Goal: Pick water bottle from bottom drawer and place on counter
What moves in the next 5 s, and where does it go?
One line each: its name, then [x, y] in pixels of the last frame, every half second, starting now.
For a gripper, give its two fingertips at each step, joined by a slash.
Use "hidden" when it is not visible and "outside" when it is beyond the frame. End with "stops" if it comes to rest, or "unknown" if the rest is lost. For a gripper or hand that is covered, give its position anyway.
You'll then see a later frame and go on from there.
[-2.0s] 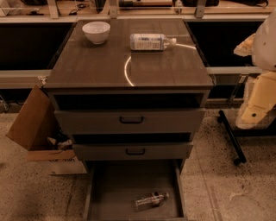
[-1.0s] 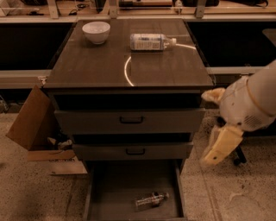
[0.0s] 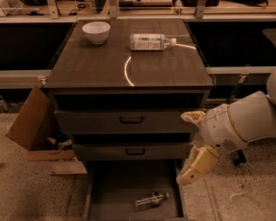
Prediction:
robot gripper: [182, 116]/[179, 181] [173, 131]/[173, 194] [164, 155]/[167, 214] [163, 158]/[167, 215] [161, 162]/[166, 215] [160, 168]/[165, 217] [159, 171]/[164, 219] [159, 172]/[165, 219] [158, 177]/[164, 219] [157, 182]/[163, 219] [156, 181]/[163, 219]

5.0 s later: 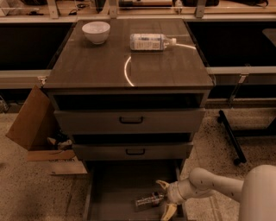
clear ribbed water bottle with dark label: [151, 200] [151, 200] [151, 200] [151, 200] [151, 200] [151, 200] [150, 200] [156, 197] [165, 191] [165, 188] [170, 179]
robot gripper: [156, 181]/[163, 219] [154, 179]/[162, 217] [151, 177]/[162, 213] [151, 179]/[161, 212] [149, 182]/[159, 211] [150, 186]/[156, 209] [150, 191]/[154, 206] [156, 188]/[161, 203] [166, 181]/[172, 197] [167, 179]/[172, 195] [171, 170]/[177, 186]

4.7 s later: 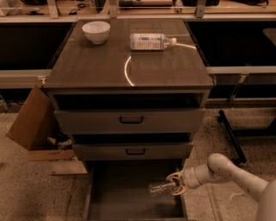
clear ribbed water bottle with dark label: [166, 187] [172, 175] [180, 158] [181, 157] [185, 149] [200, 128] [208, 114] [211, 103] [210, 85] [202, 64] [190, 54]
robot gripper: [167, 178]/[172, 194] [174, 166]/[180, 182] [182, 147]/[189, 164] [182, 145]/[189, 163] [185, 138]/[193, 157] [201, 116]/[207, 137] [209, 102]/[216, 124] [213, 90]/[219, 112] [215, 71]/[220, 95] [207, 51]/[210, 74] [197, 44]/[197, 66]

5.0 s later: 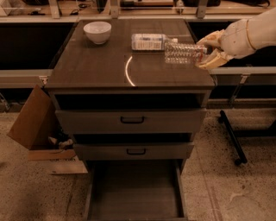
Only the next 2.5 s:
clear ribbed water bottle with dark label: [190, 54] [182, 52] [171, 49] [160, 46] [155, 49] [153, 51]
robot gripper: [197, 44]/[197, 66] [190, 42]/[189, 63] [181, 41]/[177, 60] [172, 41]/[166, 59] [167, 43]/[160, 60] [163, 45]/[157, 62]

